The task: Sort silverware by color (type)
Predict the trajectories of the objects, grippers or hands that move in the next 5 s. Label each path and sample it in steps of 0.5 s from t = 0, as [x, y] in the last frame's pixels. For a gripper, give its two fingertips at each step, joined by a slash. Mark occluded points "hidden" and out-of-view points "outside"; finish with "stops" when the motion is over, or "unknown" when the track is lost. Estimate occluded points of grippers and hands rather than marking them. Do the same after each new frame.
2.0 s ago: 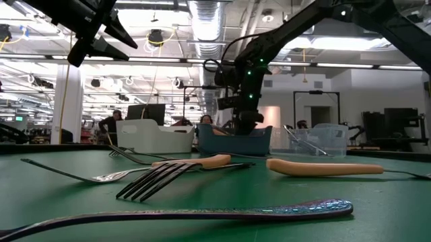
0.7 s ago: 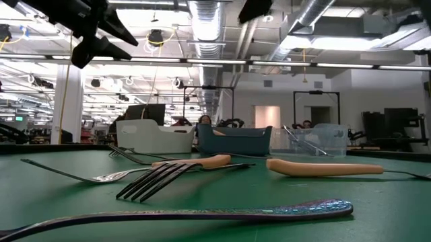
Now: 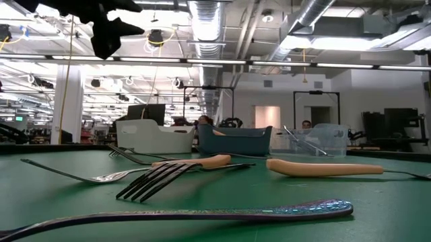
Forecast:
silver metal fork: [143, 155] [143, 155] [143, 155] [143, 155] [143, 155] [143, 155] [146, 154] [148, 153] [146, 136] [145, 109] [158, 84]
robot's left gripper: [143, 31]/[142, 12] [136, 29]/[132, 10] [127, 55]/[127, 39] [119, 51]/[119, 37] [117, 55]/[118, 42] [116, 57]/[117, 45] [116, 58]/[118, 46] [116, 59]/[119, 49] [115, 62]/[117, 52] stops
robot's right gripper: outside outside [174, 58]/[181, 64] [140, 125]/[153, 126] [134, 123]/[148, 126] [136, 158]/[151, 158] [150, 163]/[155, 164] [151, 162]/[152, 162] [140, 135]/[141, 135] [142, 104]/[143, 105] [159, 81]/[159, 81]

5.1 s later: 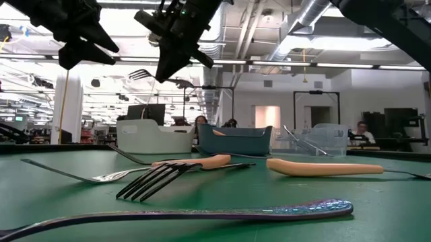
silver metal fork: [161, 79] [172, 74] [172, 63] [171, 46] [171, 47] [174, 65] [193, 80] [209, 87] [251, 65] [291, 60] [302, 85]
robot's left gripper: [115, 63]/[118, 52] [111, 68]/[116, 57] [106, 71]/[110, 60] [82, 83]/[81, 73] [82, 84]/[81, 74] [88, 86]/[92, 77] [98, 82]/[105, 75] [118, 63]/[124, 56] [121, 59]/[129, 51] [127, 70]/[135, 63] [137, 60]/[144, 52]
robot's right gripper: [159, 79]/[159, 79] [170, 75]/[170, 75] [169, 65]/[169, 65] [163, 50]/[163, 50] [163, 50]/[163, 51] [170, 64]/[170, 65] [191, 79]/[191, 80] [207, 86]/[207, 86] [249, 67]/[249, 67] [289, 61]/[290, 61] [301, 90]/[301, 90]

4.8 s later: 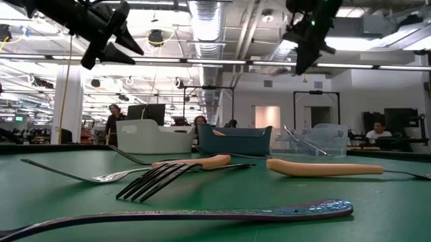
silver metal fork: [299, 74] [307, 100] [313, 112] [316, 119] [313, 127] [309, 130] [306, 133] [306, 135] stops
robot's right gripper: [296, 75]/[297, 75] [305, 105]/[305, 105] [308, 114]/[308, 114] [314, 119]/[314, 119] [313, 131]/[313, 130] [307, 131]/[307, 130] [305, 136]/[305, 136] [305, 137]/[305, 137] [305, 138]/[304, 137] [304, 138]/[303, 136] [279, 106]/[279, 105]

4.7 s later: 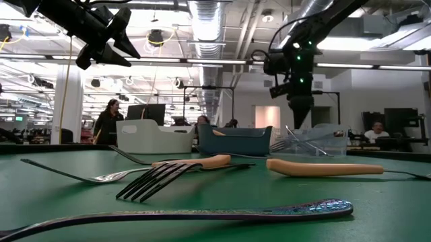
robot's left gripper: [131, 65]/[139, 58] [134, 63]/[142, 56] [141, 49]/[147, 39] [142, 33]/[147, 23] [140, 21]/[144, 11] [141, 21]/[144, 11] [142, 20]/[145, 9] [143, 23]/[146, 12] [144, 20]/[148, 8] [151, 24]/[155, 12] outside
robot's right gripper: [298, 130]/[298, 128] [265, 83]/[267, 84] [255, 37]/[257, 39] outside outside outside outside outside outside outside outside

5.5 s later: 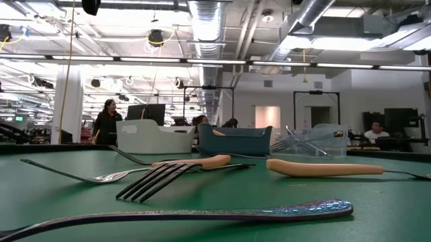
robot's left gripper: outside outside outside outside outside [121, 1]/outside [118, 17]/[119, 0] [120, 20]/[121, 3] stops
robot's right gripper: outside outside outside outside/[302, 11] [314, 22]/[310, 35] [295, 42]/[289, 52] [251, 61]/[246, 70] [244, 70]/[244, 73] [252, 116]/[259, 116] [229, 117]/[237, 118] [226, 125]/[234, 126]

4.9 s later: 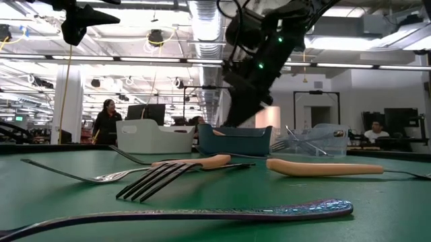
blue plastic fork: [228, 153] [228, 153] [228, 153] [228, 153] [228, 153] [228, 153] [228, 153] [220, 152] stops
robot's right gripper: [228, 126]/[235, 127] [220, 121]/[228, 124] [228, 133]/[235, 136] [224, 135]/[230, 134] [228, 150]/[235, 149] [233, 166]/[237, 164] [237, 168]/[237, 168] [221, 138]/[222, 139] [212, 114]/[213, 115] [204, 113]/[212, 117] [200, 136]/[208, 137]

